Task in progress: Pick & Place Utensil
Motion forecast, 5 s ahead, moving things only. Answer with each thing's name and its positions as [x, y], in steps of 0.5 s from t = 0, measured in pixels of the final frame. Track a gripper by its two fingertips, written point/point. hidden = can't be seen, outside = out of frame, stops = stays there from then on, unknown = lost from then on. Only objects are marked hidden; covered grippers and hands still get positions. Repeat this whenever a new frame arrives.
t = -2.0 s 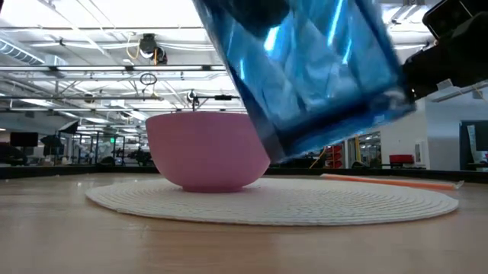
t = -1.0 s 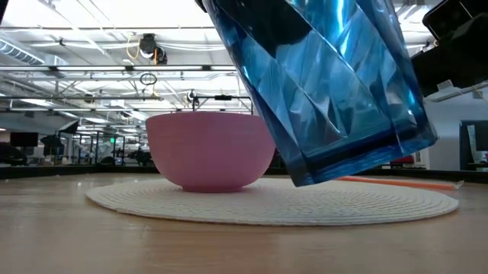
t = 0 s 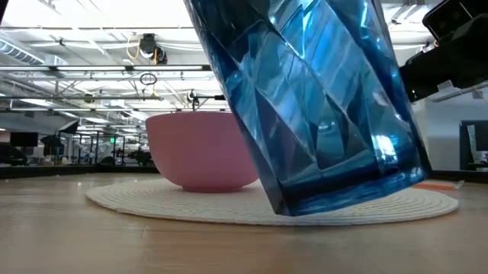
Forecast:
blue faceted cup: [307, 91] [315, 98] [321, 103] [321, 103] [321, 103] [321, 103] [327, 101] [325, 95] [325, 107] [325, 120] [327, 130]
robot's left gripper: [290, 49]/[289, 45] [295, 62]/[291, 46] [298, 73]/[298, 61] [253, 17]/[253, 9] [170, 16]/[171, 10] [151, 44]/[152, 35] [152, 42]/[153, 33] [153, 40]/[153, 32] [152, 41]/[153, 33] [152, 43]/[152, 35] [151, 47]/[151, 39]
robot's right gripper: [405, 76]/[386, 88] [405, 76]/[386, 88] [404, 67]/[385, 80] outside/[392, 4] outside outside/[325, 22] [369, 63]/[342, 74] [360, 56]/[358, 56] [353, 78]/[352, 78] [334, 105]/[334, 106] [333, 112]/[333, 112]

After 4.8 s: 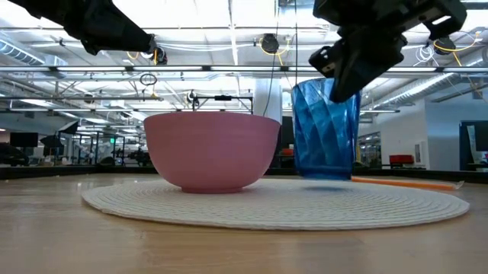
blue faceted cup: [325, 129] [328, 133] [328, 137] stops
orange wrapped straw: [391, 182] [391, 182] [391, 182] [391, 182] [391, 182] [391, 182] [391, 182] [391, 182] [391, 182] [396, 181] [401, 180]
robot's left gripper: [151, 47]/[151, 39] [151, 47]/[151, 39] [151, 46]/[151, 39] [151, 46]/[151, 39] [151, 46]/[151, 39] [139, 28]/[127, 22] [129, 21]/[120, 13] [128, 36]/[120, 26] [128, 37]/[121, 26] [128, 40]/[121, 30] [128, 42]/[121, 32]
robot's right gripper: [332, 113]/[331, 113] [338, 116]/[337, 117] [338, 122]/[333, 124] [338, 120]/[329, 123] [338, 72]/[325, 81] [346, 71]/[345, 74] [346, 121]/[351, 121] [334, 150]/[340, 153] [333, 174]/[339, 174] [342, 188]/[349, 188] [369, 193]/[371, 192]

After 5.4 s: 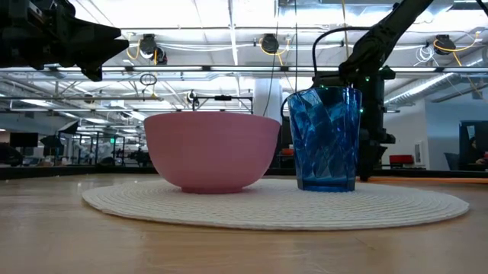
orange wrapped straw: [406, 179] [404, 167] [355, 115] [341, 80] [329, 52] [331, 14] [327, 34] [322, 56] [317, 78] [317, 84] [316, 95]
robot's right gripper: [376, 193]/[376, 193] [346, 167]/[346, 167] [319, 97]/[319, 98] [316, 57]/[316, 57] [308, 5]/[308, 5] outside outside [314, 13]/[314, 14] [303, 42]/[303, 42] [302, 47]/[299, 51] [309, 29]/[298, 47]

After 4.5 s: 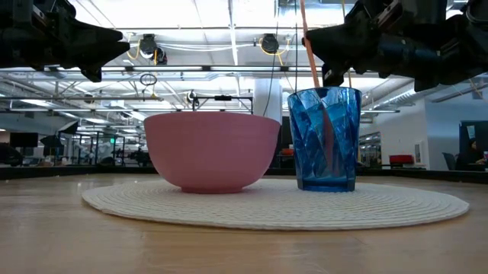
orange wrapped straw: [317, 84] [316, 95] [315, 106] [315, 112] stops
robot's left gripper: [129, 45]/[122, 36] [129, 45]/[122, 36] [130, 42]/[123, 32] [133, 59]/[129, 50] [133, 59]/[129, 50] [133, 61]/[129, 53] [128, 54]/[122, 46] [119, 60]/[114, 53] [117, 70]/[111, 64] [114, 80]/[107, 76] [101, 59]/[85, 52]
robot's right gripper: [302, 47]/[299, 51] [309, 29]/[298, 47] [335, 41]/[326, 58] [365, 55]/[354, 68] [381, 56]/[364, 70] [389, 51]/[374, 64] [394, 70]/[379, 81] [394, 75]/[379, 85] [389, 79]/[375, 88] [388, 85]/[374, 92] [388, 85]/[374, 93]

